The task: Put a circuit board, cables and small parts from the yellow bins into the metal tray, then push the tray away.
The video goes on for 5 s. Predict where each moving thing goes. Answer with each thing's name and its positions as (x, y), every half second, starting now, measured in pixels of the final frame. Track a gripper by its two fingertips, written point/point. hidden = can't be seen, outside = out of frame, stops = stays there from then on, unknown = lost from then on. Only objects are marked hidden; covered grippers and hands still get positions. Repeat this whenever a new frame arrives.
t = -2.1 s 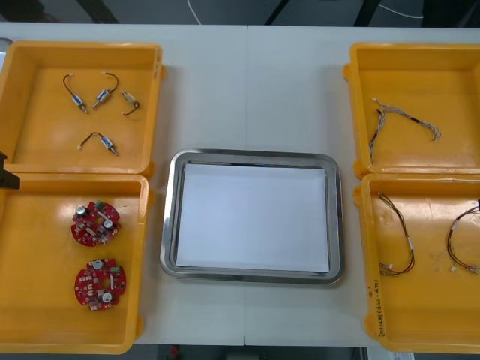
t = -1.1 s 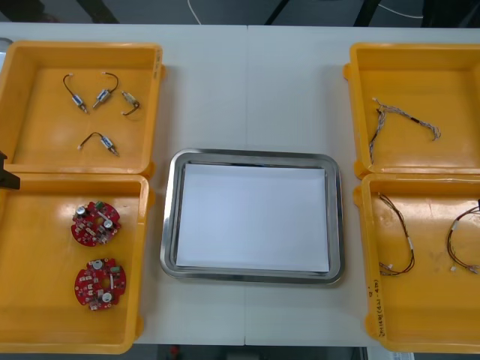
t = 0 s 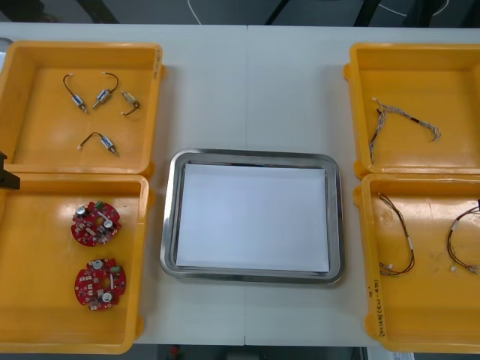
left gripper: (18, 187)/(18, 178) (18, 187)/(18, 178) (18, 187)/(18, 178) (18, 190)/(18, 180) (21, 197)/(21, 187) (32, 201)/(32, 191) (47, 202)/(47, 191) (65, 207)/(66, 196) (75, 211)/(76, 200) (80, 213)/(82, 201) (84, 218)/(85, 205)
right gripper: outside outside outside outside outside outside outside (466, 216)/(467, 207) (459, 218)/(462, 209) (446, 225)/(448, 216) (442, 226)/(445, 217)

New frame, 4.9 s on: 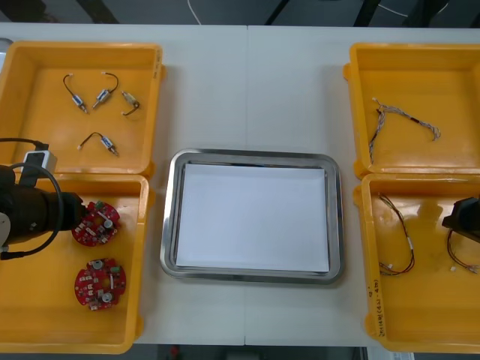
multicolored cable: (463, 239) (462, 239) (461, 239) (460, 239) (458, 237) hidden hidden hidden (473, 184) (463, 185) (461, 182)
left gripper: (83, 217)/(85, 205) (86, 219)/(87, 207) (86, 215)/(88, 204) (87, 213)/(88, 205) (84, 214)/(85, 208) (52, 199)/(52, 194) (42, 192)/(42, 188) (51, 187)/(52, 180) (64, 182)/(64, 172) (67, 193)/(67, 182) (73, 198)/(74, 187)
right gripper: (443, 226)/(445, 217) (440, 227)/(446, 217) (444, 228)/(452, 219) (448, 227)/(453, 222) (452, 225)/(455, 221) outside outside outside outside (473, 202)/(477, 200) (472, 200)/(475, 197)

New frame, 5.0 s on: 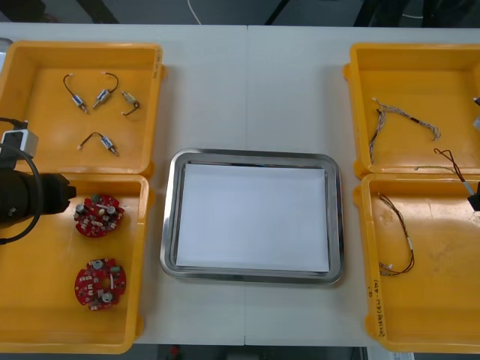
red circuit board: (98, 216) (98, 216) (98, 216) (97, 214) (97, 216) (84, 212) (67, 202) (83, 193) (133, 195) (177, 205) (200, 220)
left gripper: (73, 198)/(74, 187) (83, 205)/(85, 193) (89, 211)/(91, 200) (88, 214)/(89, 202) (86, 214)/(88, 206) (72, 208)/(73, 201) (55, 197)/(57, 190) (72, 186)/(74, 178) (123, 186)/(126, 179) (168, 196)/(171, 189) (191, 212)/(195, 206)

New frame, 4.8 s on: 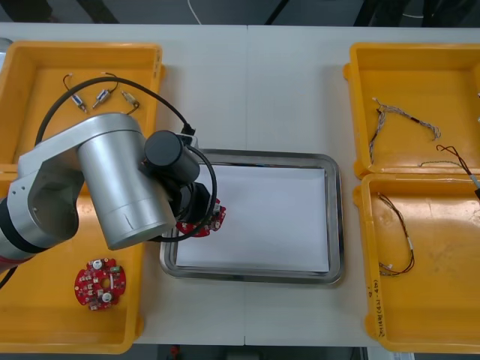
red circuit board: (199, 214) (202, 229) (204, 240) stops
multicolored cable: (466, 177) (466, 177) (466, 177) (461, 177) (435, 177) (405, 184) (367, 202) (330, 221) (303, 232) (291, 237) (287, 237)
left gripper: (190, 206)/(193, 200) (193, 221)/(196, 215) (194, 233)/(199, 226) (187, 228)/(195, 216) (160, 188)/(171, 178) (130, 153)/(143, 144) (96, 127)/(111, 119) (62, 101)/(79, 93) (54, 89)/(71, 82) (56, 91)/(71, 83) (63, 97)/(77, 90)
right gripper: (476, 193)/(478, 191) (476, 193)/(478, 191) (476, 193)/(478, 191) (471, 192)/(474, 190) (447, 188)/(450, 185) (417, 194)/(420, 191) (378, 214)/(380, 210) (339, 234)/(340, 229) (312, 245)/(312, 241) (299, 249)/(300, 245) (296, 253)/(297, 249)

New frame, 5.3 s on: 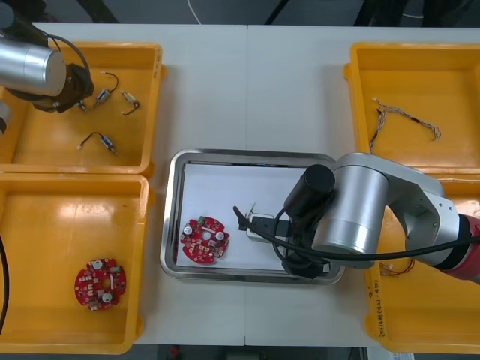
small solenoid with wire: (76, 96) (76, 96) hidden (64, 88) (71, 84) (118, 101) (162, 134) (189, 171) hidden (197, 178) (197, 178)
left gripper: (67, 101)/(81, 94) (71, 101)/(82, 96) (73, 100)/(81, 98) (62, 92)/(70, 91) (67, 87)/(76, 86) (114, 104)/(123, 103) (158, 137)/(167, 136) (185, 173)/(193, 173) (192, 182)/(199, 182) (191, 182)/(203, 184) (174, 169)/(191, 170)
right gripper: (295, 256)/(295, 251) (295, 258)/(298, 247) (301, 256)/(305, 245) (330, 210)/(335, 198) (360, 156)/(366, 146) (417, 118)/(418, 108) (456, 107)/(453, 98) (476, 108)/(474, 99) (466, 82)/(463, 74) (443, 85)/(439, 77) (428, 99)/(425, 92)

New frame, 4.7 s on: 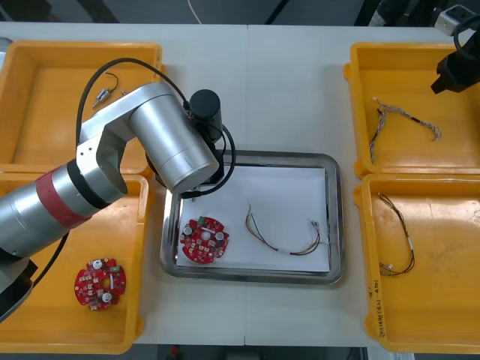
gray twisted cable: (408, 119) (408, 119) (408, 119) (408, 119) (408, 119) (408, 119) (405, 118) (414, 110) (430, 81) (401, 62) (348, 80)
left gripper: (189, 182)/(204, 184) (164, 160)/(182, 161) (112, 125)/(130, 127) (95, 108)/(113, 107) (92, 96)/(106, 92) (89, 90)/(100, 83) (94, 95)/(102, 88) (100, 96)/(109, 88) (102, 96)/(111, 86) (101, 99)/(110, 89) (101, 100)/(109, 93)
right gripper: (436, 93)/(432, 85) (423, 104)/(420, 96) (424, 118)/(420, 110) (420, 127)/(418, 119) (415, 128)/(416, 118) (415, 124)/(417, 118) (413, 120)/(415, 116) (423, 110)/(425, 105) (440, 79)/(442, 74) (411, 59)/(414, 54) (361, 75)/(363, 71)

